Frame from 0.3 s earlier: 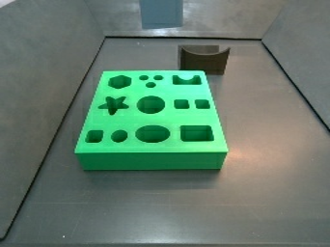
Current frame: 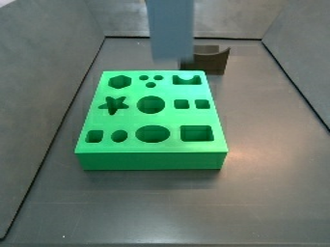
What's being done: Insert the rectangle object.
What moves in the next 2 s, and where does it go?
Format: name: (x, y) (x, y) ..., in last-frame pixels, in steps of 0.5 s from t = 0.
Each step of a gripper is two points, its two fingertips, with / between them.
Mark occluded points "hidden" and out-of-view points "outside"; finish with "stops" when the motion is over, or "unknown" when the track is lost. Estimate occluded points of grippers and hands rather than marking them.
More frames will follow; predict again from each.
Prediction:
blue rectangular block: (171, 18) (194, 78) (202, 97) (202, 113) (202, 122)
robot gripper: outside (170, 74)/(220, 74) (179, 95)/(224, 94) (181, 110)/(222, 110) (182, 119)/(222, 119)

